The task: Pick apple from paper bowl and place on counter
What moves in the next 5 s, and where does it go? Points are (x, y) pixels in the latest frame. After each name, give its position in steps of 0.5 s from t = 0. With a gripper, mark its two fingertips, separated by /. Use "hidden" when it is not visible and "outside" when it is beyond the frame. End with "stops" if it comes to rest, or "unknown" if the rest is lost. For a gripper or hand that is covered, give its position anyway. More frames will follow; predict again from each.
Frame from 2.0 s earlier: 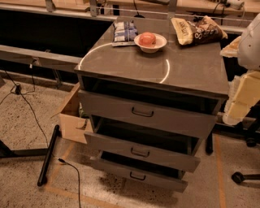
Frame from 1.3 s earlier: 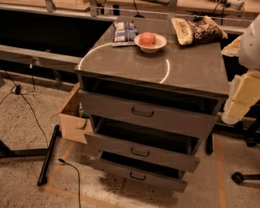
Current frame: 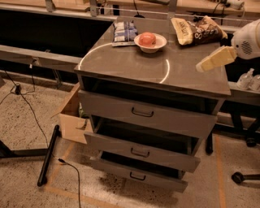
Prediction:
robot gripper: (199, 68)/(227, 37) (198, 63)/(225, 33) (188, 58)/(211, 31) (176, 51)/(194, 26) (168, 45)/(185, 23) (163, 40)/(178, 21) (161, 34)/(173, 19) (154, 30)/(166, 20) (144, 30)/(156, 22) (140, 32)/(152, 23) (140, 35)/(151, 25)

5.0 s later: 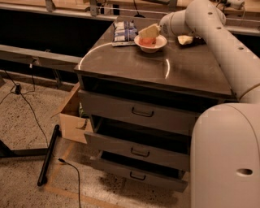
red apple: (147, 40) (147, 40) (147, 40) (147, 40) (147, 40) (146, 39) (146, 39) (147, 38) (151, 33) (163, 28) (180, 28)
robot gripper: (140, 35)/(151, 25) (140, 37)/(150, 28) (141, 38)/(150, 29) (141, 40)/(150, 31) (141, 42)/(149, 33) (139, 43)/(148, 34) (139, 43)/(147, 34) (139, 43)/(148, 33) (144, 38)/(152, 28) (155, 33)/(163, 23) (171, 32)/(178, 22)

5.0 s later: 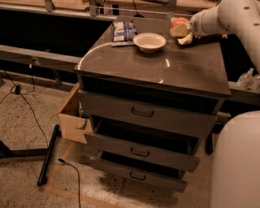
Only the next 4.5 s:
red apple: (180, 28) (182, 36) (181, 43) (178, 48) (176, 51) stops
robot gripper: (171, 32)/(178, 22) (174, 40)/(180, 30) (173, 48)/(180, 38) (170, 52)/(177, 42) (168, 55)/(175, 45) (168, 56)/(175, 45) (162, 60)/(179, 39) (166, 59)/(181, 40) (169, 60)/(184, 40) (181, 61)/(193, 40)

